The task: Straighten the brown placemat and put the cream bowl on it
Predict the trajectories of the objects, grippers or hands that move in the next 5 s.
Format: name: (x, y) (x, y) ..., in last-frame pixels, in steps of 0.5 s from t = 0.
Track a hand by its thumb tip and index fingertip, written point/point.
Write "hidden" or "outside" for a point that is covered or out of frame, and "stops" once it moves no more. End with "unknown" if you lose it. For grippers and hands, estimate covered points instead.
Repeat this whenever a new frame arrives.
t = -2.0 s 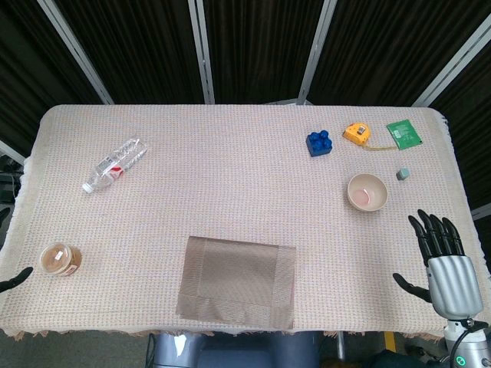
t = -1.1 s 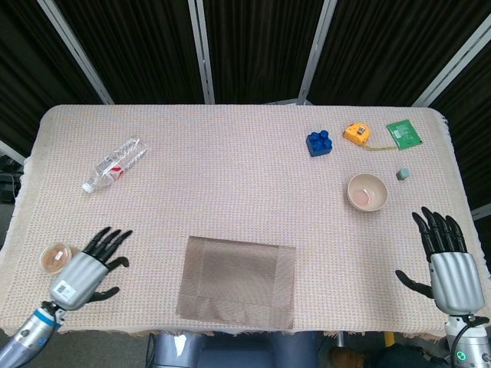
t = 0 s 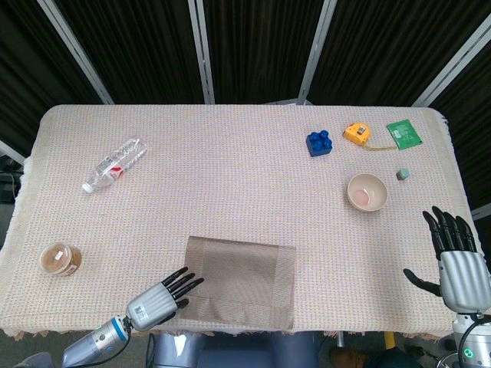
brown placemat: (237, 282) (237, 282) (237, 282) (238, 282) (238, 281) (239, 280) (239, 279) (237, 274) (234, 256) (230, 245) (231, 245)
left robot hand: (175, 313)/(187, 302) (171, 311)/(183, 301) (176, 312)/(186, 302) (179, 312)/(189, 302) (182, 311)/(192, 301) (184, 309)/(194, 301) (192, 288)/(200, 280) (206, 230)/(211, 222) (186, 186)/(188, 178) (145, 187)/(142, 165) (97, 201)/(83, 145)
right robot hand: (404, 270)/(423, 212) (404, 270)/(423, 212) (405, 270)/(425, 212) (405, 270)/(424, 212) (405, 271)/(424, 213) (404, 271)/(424, 213) (405, 269)/(426, 211) (410, 264)/(431, 206) (412, 263)/(433, 206) (395, 271)/(407, 214) (356, 291)/(345, 235)

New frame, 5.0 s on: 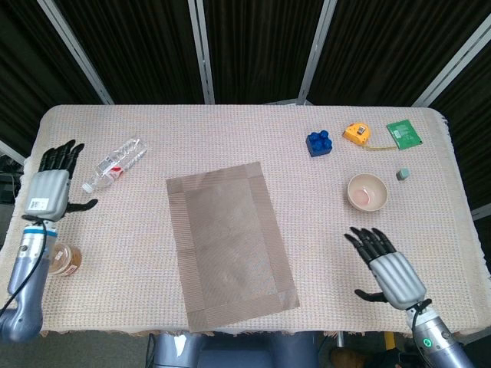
brown placemat: (231, 245) (231, 245) (231, 245) (231, 245) (231, 244) (230, 243) (228, 241) (228, 241) (232, 246) (244, 258) (265, 241)
left robot hand: (97, 201)/(83, 145) (46, 240)/(23, 182) (50, 242)/(29, 185) (51, 242)/(31, 184) (51, 242)/(31, 184) (51, 242)/(31, 184) (51, 243)/(32, 184) (53, 244)/(34, 186) (55, 246)/(37, 188) (56, 250)/(40, 192) (52, 251)/(35, 192)
right robot hand: (356, 291)/(345, 235) (315, 320)/(279, 278) (292, 314)/(257, 281) (291, 308)/(257, 279) (292, 310)/(258, 281) (290, 307)/(259, 281) (284, 303)/(262, 283) (280, 300)/(270, 290) (288, 300)/(280, 293) (308, 303)/(300, 297) (335, 256)/(328, 251)

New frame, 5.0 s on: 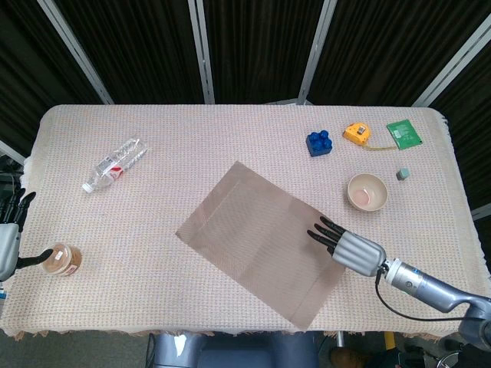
brown placemat: (265, 241) (267, 225) (266, 225) (266, 225) (266, 225) (266, 225) (266, 225) (267, 225) (271, 227) (262, 238) (249, 249)
left robot hand: (52, 251)/(35, 192) (51, 249)/(36, 192) (73, 251)/(67, 195) (115, 251)/(120, 204) (161, 251)/(172, 222) (179, 251)/(191, 230) (188, 251)/(200, 233) (193, 250)/(200, 240) (198, 259)/(202, 251) (193, 281)/(198, 273) (180, 298)/(185, 291)
right robot hand: (335, 256)/(328, 251) (326, 222)/(321, 215) (351, 222)/(334, 185) (378, 242)/(381, 187) (383, 256)/(400, 200) (384, 261)/(404, 204) (382, 262)/(402, 205) (381, 263)/(403, 205) (381, 263)/(403, 205) (379, 267)/(400, 209) (377, 269)/(396, 211)

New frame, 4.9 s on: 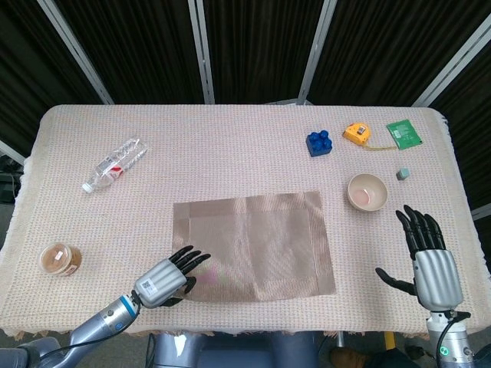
cream bowl: (367, 192) (367, 192) (367, 192) (367, 192) (367, 192) (367, 192) (366, 190) (346, 191) (278, 219) (237, 239) (238, 240)
left robot hand: (183, 298)/(187, 291) (170, 297)/(174, 290) (154, 300)/(182, 255) (93, 255)/(90, 202) (55, 227)/(32, 170) (53, 226)/(31, 169) (55, 226)/(33, 169) (57, 227)/(35, 170) (55, 228)/(33, 172) (50, 228)/(28, 171) (50, 228)/(27, 172)
right robot hand: (377, 269)/(397, 211) (376, 270)/(395, 212) (374, 272)/(392, 214) (370, 255)/(382, 201) (366, 236)/(372, 192) (363, 220)/(366, 197) (359, 212)/(361, 203) (340, 213)/(342, 207) (287, 242)/(283, 234) (249, 258)/(238, 247) (250, 258)/(239, 247)

